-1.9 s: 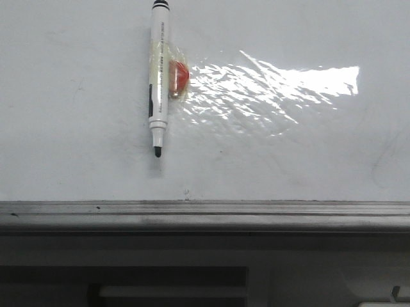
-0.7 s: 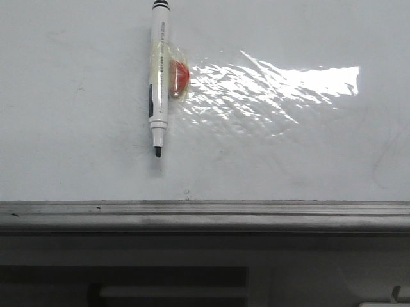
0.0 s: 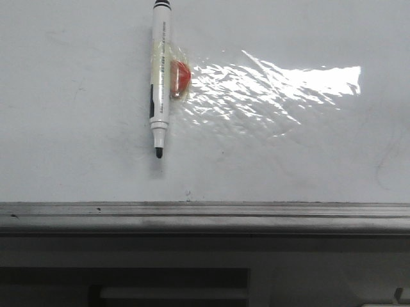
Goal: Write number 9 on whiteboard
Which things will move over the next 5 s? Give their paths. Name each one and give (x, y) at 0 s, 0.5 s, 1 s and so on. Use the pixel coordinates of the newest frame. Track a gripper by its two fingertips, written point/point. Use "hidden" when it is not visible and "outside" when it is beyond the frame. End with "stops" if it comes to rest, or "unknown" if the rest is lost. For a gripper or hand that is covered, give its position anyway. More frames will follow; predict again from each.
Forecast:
white marker with taped red magnet: (160, 77) (160, 77) (162, 78) (164, 78) (159, 75) (125, 61) (90, 46) (87, 47) (277, 109) hidden hidden
left gripper: outside outside outside outside (179, 52)/(174, 122) (128, 99)/(133, 118) (77, 146)/(91, 115) (69, 153)/(85, 112) outside outside outside
right gripper: outside outside outside outside outside outside (138, 38)/(160, 19) (86, 36)/(122, 19) (261, 104)/(294, 93) outside outside

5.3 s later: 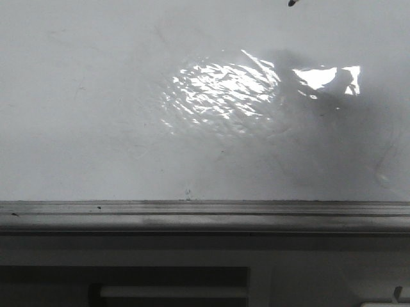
white marker with taped red magnet: (293, 2) (311, 2) (320, 2) (330, 2) (352, 3) (359, 88) (360, 32) (359, 74) (317, 48) (275, 22) (244, 6)
right gripper: outside outside outside outside outside (342, 85)/(365, 75) outside (348, 69)/(365, 51) outside outside outside

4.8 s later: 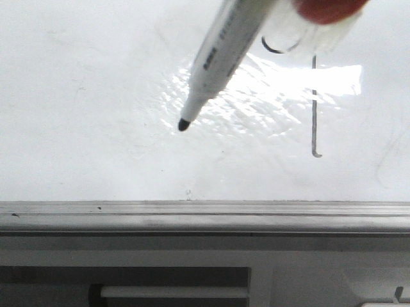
white marker with taped red magnet: (250, 6) (235, 5) (219, 4) (210, 9) (208, 23) (178, 14) (219, 5) (205, 10) (190, 13) (194, 16) (204, 23)
left gripper: outside outside outside (220, 105)/(192, 89) (212, 140)/(183, 112) (196, 93)/(170, 92) (242, 52)/(221, 58) (224, 57)/(205, 62) (207, 58)/(190, 64) (211, 57)/(189, 64) (223, 53)/(187, 64)

